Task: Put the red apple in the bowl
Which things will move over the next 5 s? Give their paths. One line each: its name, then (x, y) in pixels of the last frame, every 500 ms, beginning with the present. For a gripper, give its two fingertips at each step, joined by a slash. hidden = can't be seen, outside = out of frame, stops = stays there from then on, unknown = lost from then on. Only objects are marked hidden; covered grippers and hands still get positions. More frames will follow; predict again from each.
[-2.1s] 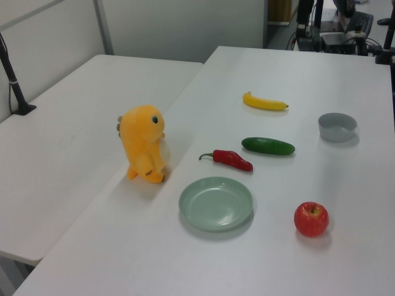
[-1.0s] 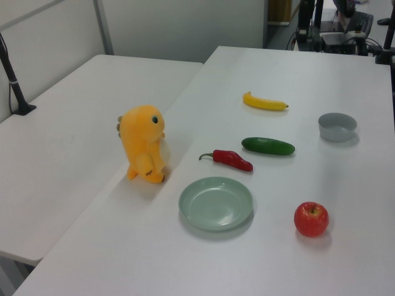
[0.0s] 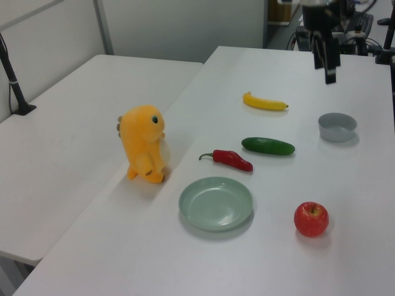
red apple: (311, 220) (311, 220) (311, 220) (311, 220) (311, 219) (311, 218) (311, 217) (312, 213) (318, 177) (322, 120) (326, 90)
gripper: (319, 69)/(329, 83) (335, 112)/(351, 129) (327, 157)/(340, 179) (316, 186)/(326, 209) (310, 194)/(318, 218) (310, 201)/(316, 225) (311, 207)/(317, 227) (311, 206)/(317, 226) (317, 168)/(322, 188) (323, 109)/(326, 125) (328, 72)/(331, 84)

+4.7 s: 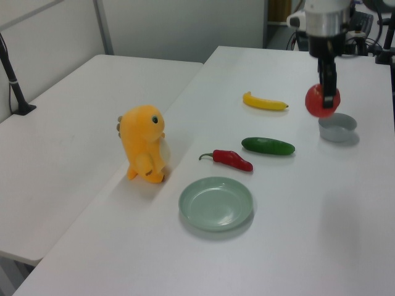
red apple: (323, 101) (328, 82) (333, 66) (331, 86) (326, 106) (330, 117) (332, 119) (336, 123) (339, 125) (336, 124) (336, 123)
gripper: (324, 92)/(327, 106) (329, 66)/(332, 76) (335, 61)/(338, 69) (334, 82)/(335, 90) (329, 101)/(329, 110) (333, 112)/(333, 121) (335, 114)/(335, 123) (337, 115)/(337, 125) (338, 112)/(337, 124) (337, 109)/(336, 121) (335, 67)/(331, 77)

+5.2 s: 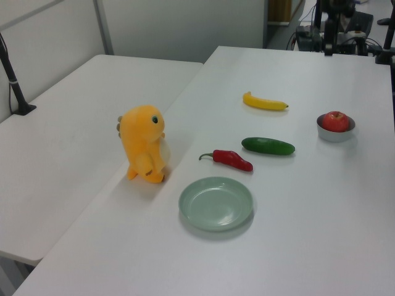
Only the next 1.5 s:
gripper: (333, 47)/(329, 57) (328, 26)/(321, 35) (309, 31)/(301, 42) (293, 33)/(285, 44)

